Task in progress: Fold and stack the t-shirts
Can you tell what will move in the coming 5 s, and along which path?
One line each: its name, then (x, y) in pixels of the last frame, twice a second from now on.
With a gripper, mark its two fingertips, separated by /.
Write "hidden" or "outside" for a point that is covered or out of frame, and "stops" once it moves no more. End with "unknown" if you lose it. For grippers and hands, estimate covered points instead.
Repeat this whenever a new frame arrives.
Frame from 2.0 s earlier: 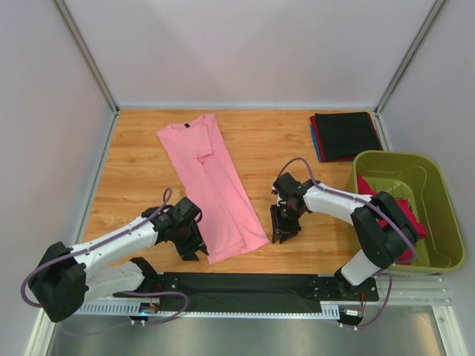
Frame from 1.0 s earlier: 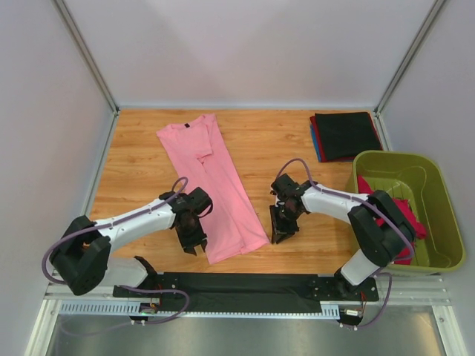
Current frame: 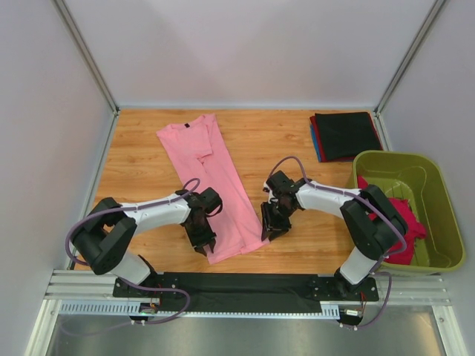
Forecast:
robot's left gripper: (206, 254)/(211, 251) (203, 255)/(204, 255) (200, 253)/(208, 249) (207, 255)/(211, 253) (205, 255)/(205, 255) (198, 257)/(203, 255) (212, 249)/(217, 248) (215, 253)/(215, 253) (210, 254)/(210, 254) (212, 252)/(217, 250) (197, 215)/(202, 213)
robot's right gripper: (262, 239)/(268, 240) (267, 242)/(267, 242) (268, 243)/(268, 243) (269, 243)/(269, 243) (269, 243)/(269, 243) (269, 243)/(269, 243) (269, 243)/(269, 243) (270, 243)/(270, 243) (270, 243)/(270, 243) (272, 243)/(272, 243) (263, 229)/(267, 229)

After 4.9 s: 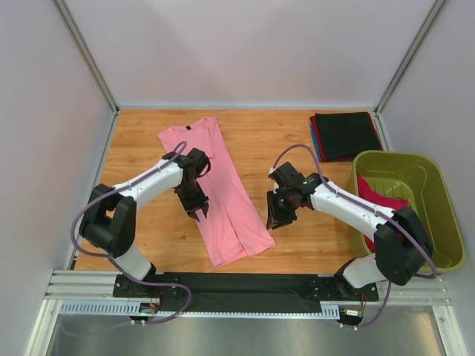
robot's left gripper: (200, 220)/(205, 217) (179, 202)/(184, 199) (180, 205)/(189, 201) (186, 201)/(186, 201) (183, 199)/(186, 198) (216, 240)/(217, 240) (218, 258)/(218, 258) (215, 264)/(216, 264) (215, 259)/(220, 257) (177, 207)/(184, 202) (164, 156)/(169, 153)
robot's right gripper: (267, 228)/(271, 228) (242, 242)/(246, 241) (242, 249)/(245, 248) (244, 248)/(244, 248) (242, 242)/(244, 242) (248, 222)/(250, 222) (241, 245)/(242, 245) (247, 249)/(248, 249) (243, 238)/(244, 237) (257, 214)/(261, 214) (265, 208)/(269, 208)

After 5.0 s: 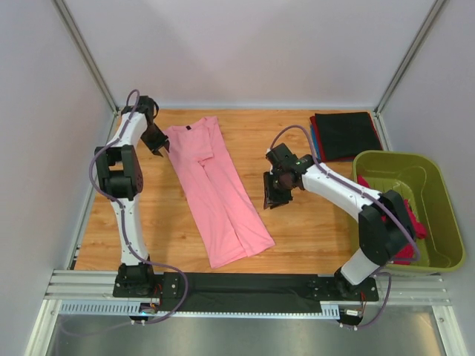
pink t-shirt: (215, 189) (215, 189) (205, 177) stops
robot's left gripper: (163, 156)/(168, 152) (165, 144)/(165, 144) (170, 124)/(170, 124) (155, 157)/(161, 151) (186, 238)/(196, 231) (184, 246)/(193, 240) (183, 235)/(191, 231) (207, 229)/(214, 229) (212, 231)/(217, 232) (213, 234)/(214, 235) (211, 236)/(211, 236)
robot's right gripper: (265, 207)/(270, 207) (265, 207)/(270, 207) (258, 202)/(263, 203) (250, 215)/(258, 216) (250, 232)/(258, 233) (243, 234)/(250, 234) (241, 236)/(246, 236) stops

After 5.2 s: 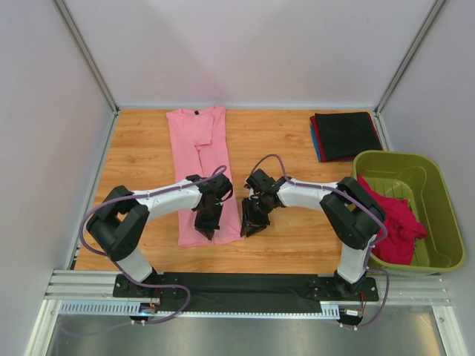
pink t-shirt: (204, 178) (204, 178) (204, 178) (204, 178) (204, 178) (206, 180) (207, 184) (205, 174) (203, 163) (202, 159) (201, 156)
robot's left gripper: (211, 238)/(211, 238) (208, 234)/(214, 234) (174, 246)/(184, 242) (177, 252)/(185, 247) (183, 248)/(183, 248) (184, 252)/(184, 252) (188, 256)/(188, 256) (190, 223)/(190, 223) (180, 179)/(180, 179) (174, 165)/(174, 165) (175, 159)/(175, 159)
robot's right gripper: (241, 235)/(246, 236) (240, 234)/(246, 235) (240, 235)/(245, 235) (240, 235)/(245, 235) (243, 235)/(243, 235) (248, 235)/(248, 235) (253, 236)/(253, 236) (243, 207)/(243, 207) (236, 167)/(236, 167) (227, 151)/(227, 151) (231, 145)/(231, 145)

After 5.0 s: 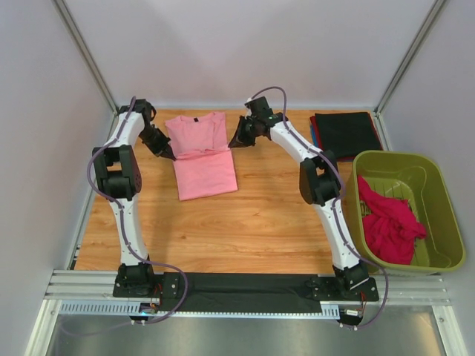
pink t-shirt: (201, 156) (201, 156) (201, 156) (201, 156) (202, 158) (208, 177) (220, 196) (224, 202) stops
robot's left gripper: (175, 159)/(175, 159) (163, 158)/(168, 155) (174, 195)/(182, 191) (181, 196)/(183, 194) (182, 196)/(182, 196) (187, 219)/(187, 219) (191, 250)/(197, 247) (197, 251)/(205, 245) (202, 257)/(209, 250) (206, 255)/(206, 255) (203, 254)/(203, 254)
robot's right gripper: (231, 146)/(231, 146) (234, 145)/(238, 147) (236, 167)/(241, 168) (236, 186)/(242, 188) (236, 191)/(236, 191) (249, 207)/(249, 207) (262, 235)/(262, 235) (266, 242)/(272, 242) (264, 243)/(270, 243) (264, 246)/(268, 246) (268, 243)/(268, 243)

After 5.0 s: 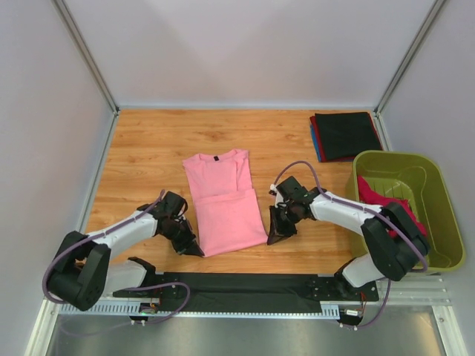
pink t-shirt: (225, 202) (226, 202) (225, 196) (224, 190) (223, 183) (221, 179) stops
robot's left gripper: (203, 254)/(203, 254) (201, 248)/(201, 248) (199, 233)/(199, 233) (195, 197)/(195, 197) (193, 169)/(193, 169) (190, 163)/(190, 163) (191, 156)/(192, 155) (188, 163)/(193, 160) (197, 197)/(202, 195) (192, 202)/(197, 200) (200, 177)/(205, 174)
robot's right gripper: (268, 243)/(268, 243) (271, 238)/(271, 238) (269, 219)/(269, 219) (258, 187)/(258, 187) (248, 158)/(248, 158) (247, 155)/(247, 155) (246, 145)/(247, 146) (249, 162)/(257, 163) (254, 191)/(260, 192) (258, 201)/(258, 201) (252, 183)/(252, 183)

